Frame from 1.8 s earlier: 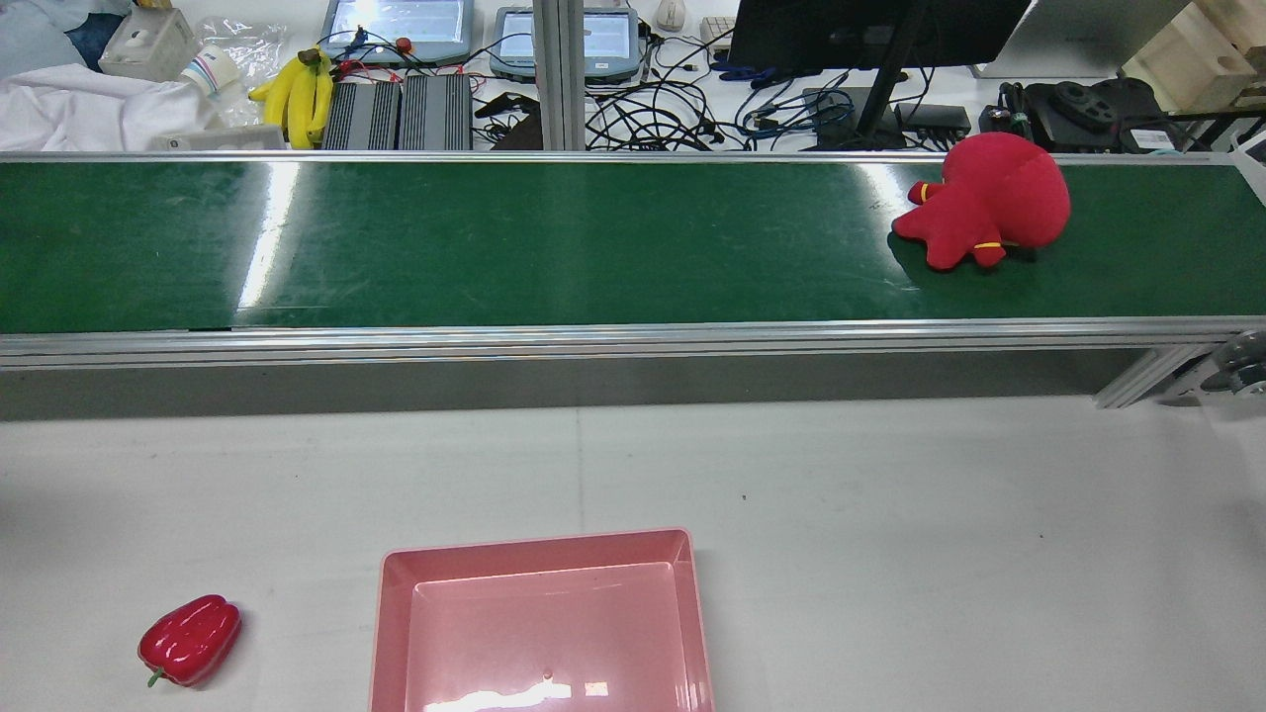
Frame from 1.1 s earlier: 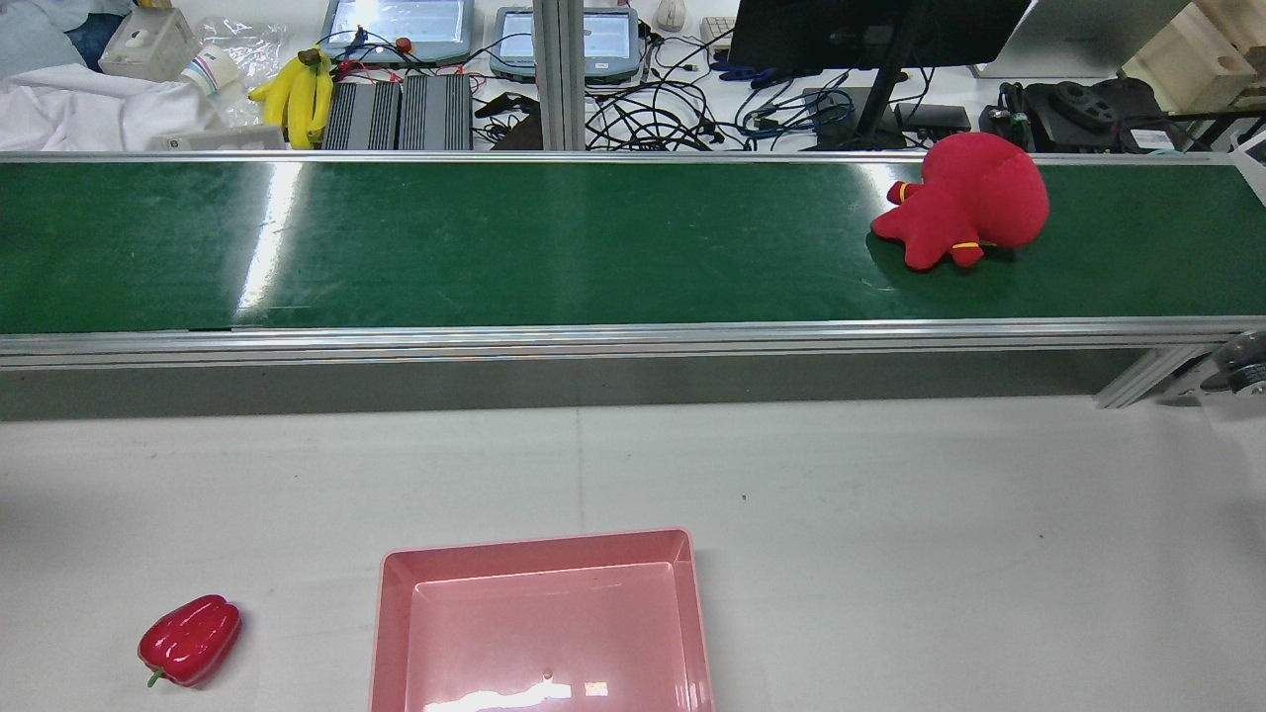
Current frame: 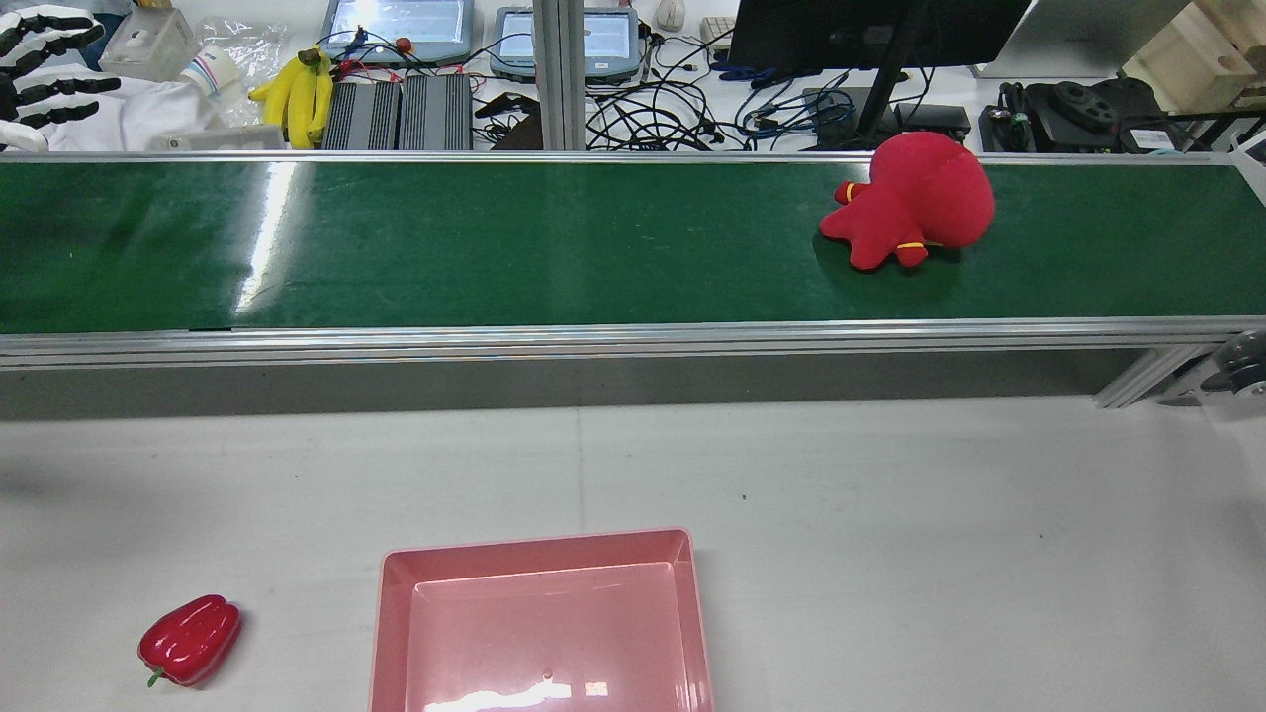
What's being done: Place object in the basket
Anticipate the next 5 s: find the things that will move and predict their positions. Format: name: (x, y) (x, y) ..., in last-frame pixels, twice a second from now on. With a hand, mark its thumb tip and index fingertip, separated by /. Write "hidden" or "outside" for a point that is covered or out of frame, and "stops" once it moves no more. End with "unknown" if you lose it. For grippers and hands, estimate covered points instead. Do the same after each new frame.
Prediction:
red plush toy: (914, 200) (888, 200) (865, 199) (842, 198) (820, 198) (805, 198) (778, 198) (751, 198) (732, 198) (712, 198) (690, 198)
five-fingered robot hand: (45, 146)/(93, 22) (12, 138)/(79, 4) (8, 130)/(73, 2) (4, 120)/(60, 0) (0, 105)/(29, 0) (0, 105)/(28, 0) (0, 104)/(27, 0) (0, 100)/(23, 0) (0, 95)/(20, 0) stops

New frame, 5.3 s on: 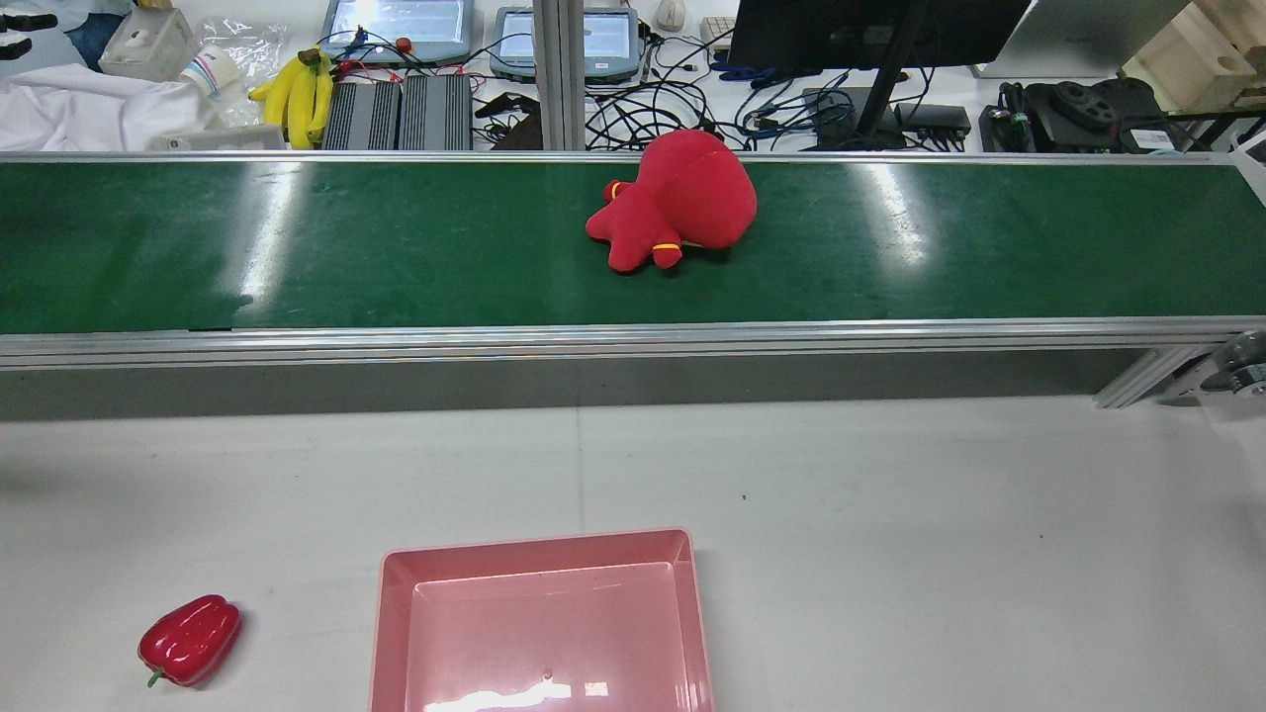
red plush toy: (677, 198) (645, 198) (628, 198) (601, 198) (581, 198) (553, 198) (525, 198) (501, 198) (481, 198) (457, 198) (432, 198)

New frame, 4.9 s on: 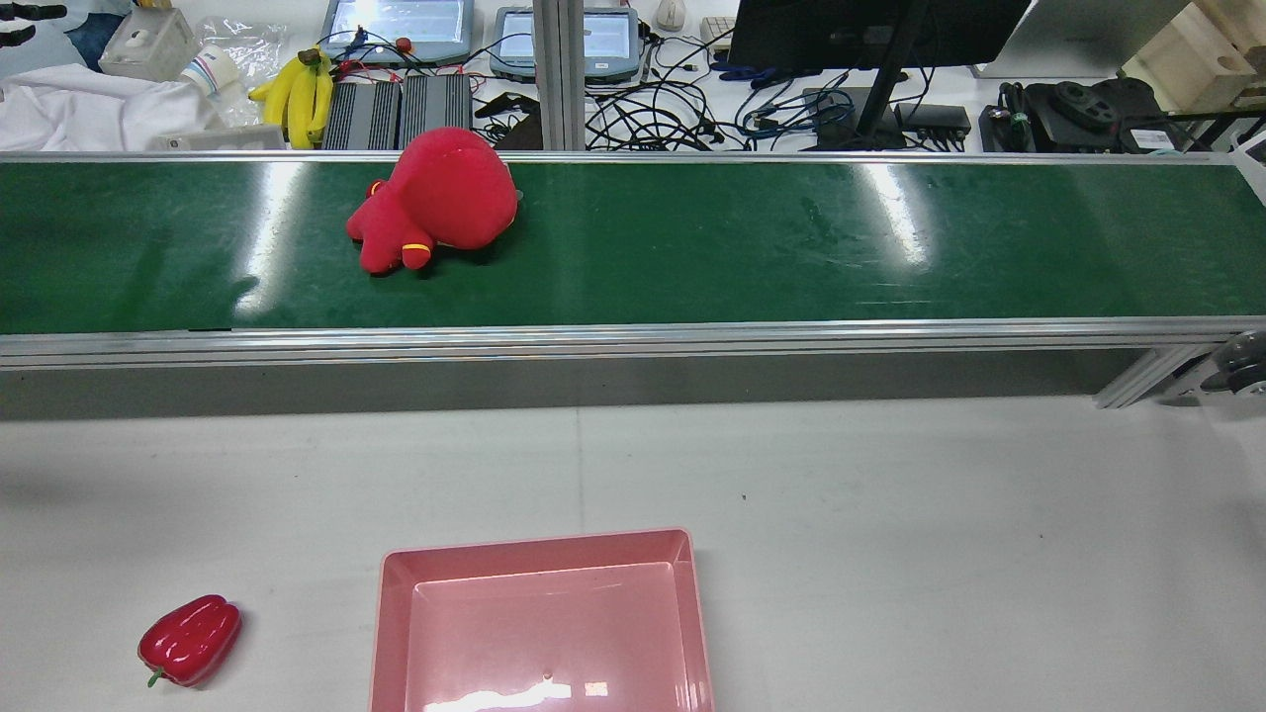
red plush toy: (435, 198) (417, 198) (400, 198) (359, 198) (336, 198) (312, 198) (288, 198) (260, 198) (237, 198) (219, 198) (203, 200)
five-fingered robot hand: (2, 95)/(34, 0) (4, 103)/(34, 0) (35, 119)/(59, 1) (131, 178)/(149, 22) (138, 182)/(154, 25) (146, 187)/(159, 27) (157, 191)/(164, 29) (177, 208)/(187, 51) (211, 235)/(223, 85) (219, 244)/(230, 103) (225, 238)/(231, 125)

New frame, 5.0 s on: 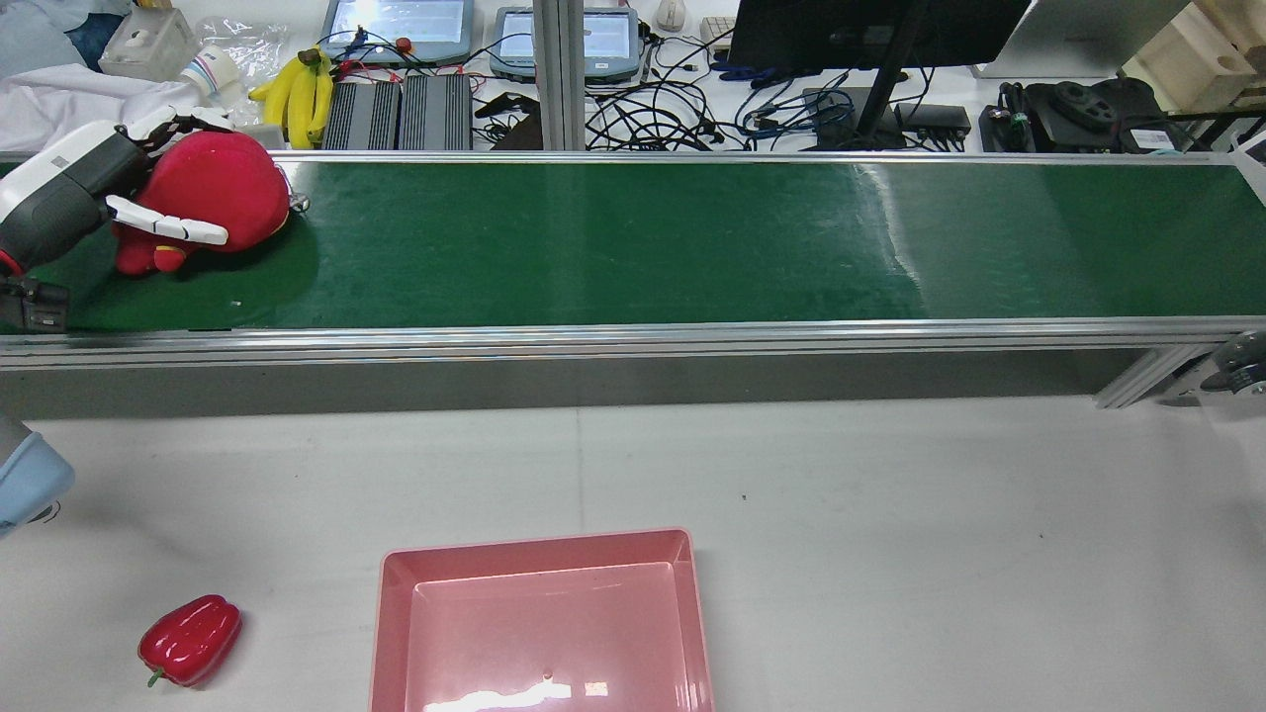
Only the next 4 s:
red plush toy: (202, 200) (158, 212) (247, 338) (335, 463) (420, 584) (448, 614) (471, 625) (486, 632) (489, 633)
five-fingered robot hand: (225, 237)/(231, 127) (201, 214)/(190, 145) (289, 349)/(289, 269) (376, 484)/(389, 393) (460, 614)/(483, 513) (479, 659)/(524, 518) (478, 668)/(552, 500) (406, 591)/(488, 466) (297, 494)/(392, 400)

